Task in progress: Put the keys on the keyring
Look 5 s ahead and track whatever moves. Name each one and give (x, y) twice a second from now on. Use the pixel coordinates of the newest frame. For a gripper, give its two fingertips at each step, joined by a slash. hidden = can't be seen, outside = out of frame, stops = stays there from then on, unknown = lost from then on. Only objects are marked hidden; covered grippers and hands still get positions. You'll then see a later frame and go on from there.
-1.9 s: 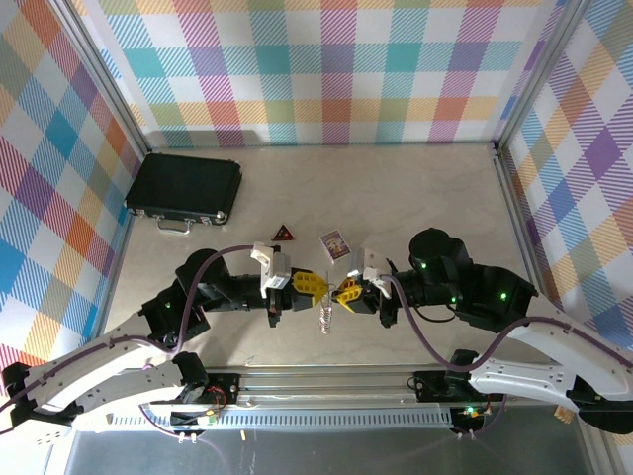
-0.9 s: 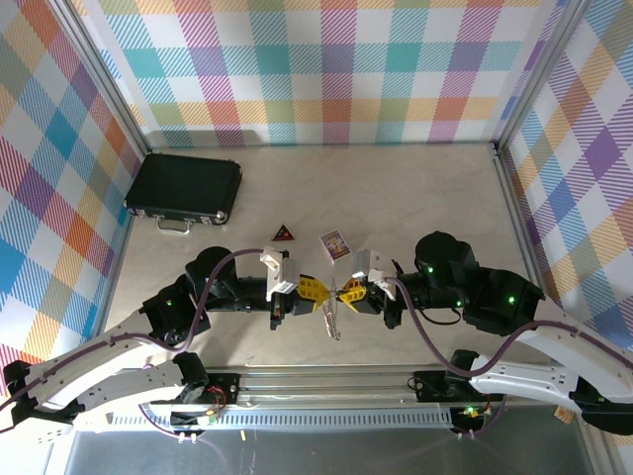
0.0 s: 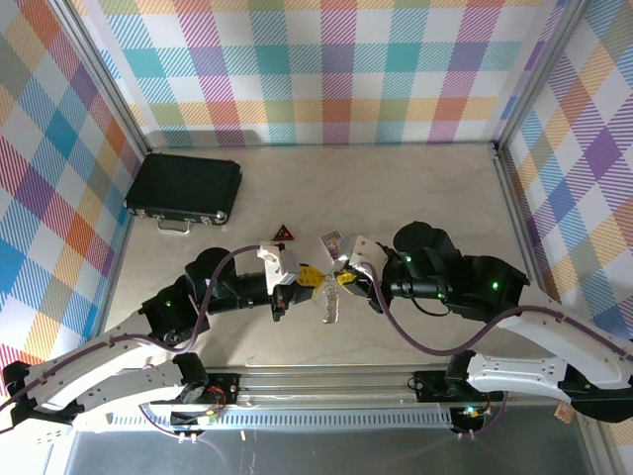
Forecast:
metal keyring holder with rings: (326, 296) (330, 300) (334, 301) (341, 288) (347, 260) (348, 224) (341, 215) (351, 220) (369, 241) (377, 261) (376, 267)
robot's left gripper: (324, 279)/(324, 279) (330, 286)/(330, 286) (330, 286)/(330, 286) (319, 268)/(328, 294) (317, 260)/(334, 296) (318, 253)/(339, 286) (313, 252)/(334, 284) (311, 251)/(333, 283) (308, 250)/(330, 282) stops
robot's right gripper: (341, 275)/(341, 274) (337, 280)/(338, 279) (341, 278)/(342, 277) (347, 268)/(348, 267) (357, 242)/(358, 241) (354, 206)/(355, 206) (348, 194)/(349, 194) (357, 209)/(357, 209) (374, 228)/(375, 228) (373, 261)/(373, 261) (379, 279)/(379, 279)

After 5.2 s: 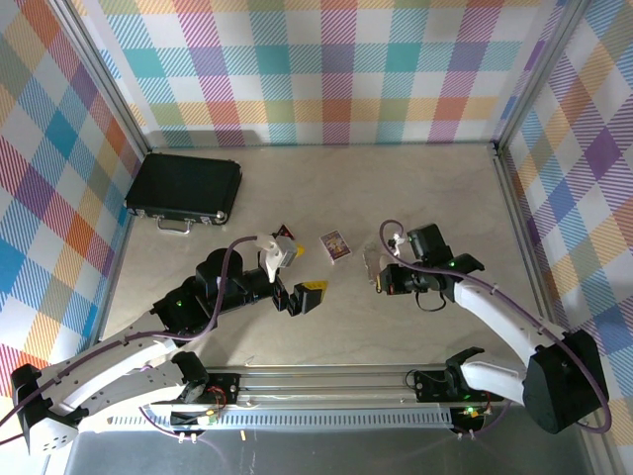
metal keyring holder with rings: (377, 267) (380, 274) (380, 280) (381, 286) (382, 289) stops
robot's left gripper: (303, 250)/(326, 281) (303, 250)/(325, 280) (303, 252)/(325, 282) (304, 255)/(327, 284) (305, 256)/(328, 283) (302, 251)/(328, 275) (271, 244)/(307, 255) (225, 246)/(265, 246) (195, 249)/(235, 243) (192, 246)/(228, 240) (193, 240)/(229, 233)
robot's right gripper: (380, 282)/(381, 282) (383, 293)/(384, 293) (384, 299)/(385, 299) (384, 311)/(385, 311) (385, 313)/(386, 313) (384, 312)/(392, 313) (385, 292)/(406, 293) (395, 273)/(430, 272) (414, 251)/(452, 254) (422, 253)/(460, 253) (423, 250)/(461, 250)

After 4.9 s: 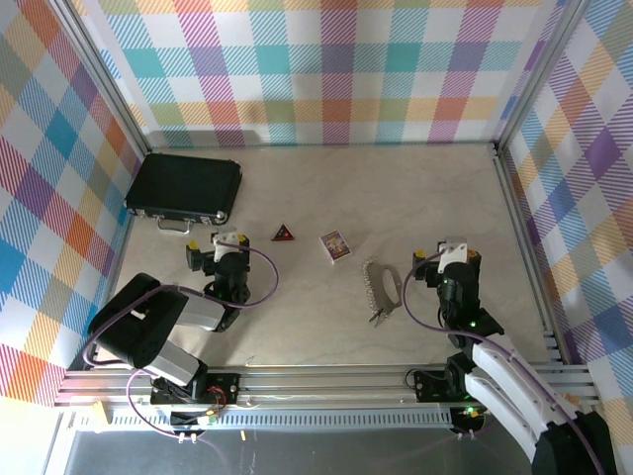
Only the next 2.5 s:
robot's right gripper: (424, 251)/(462, 251) (424, 247)/(460, 247) (422, 239)/(458, 240) (417, 232)/(451, 231) (420, 231)/(453, 231) (420, 227)/(453, 228)

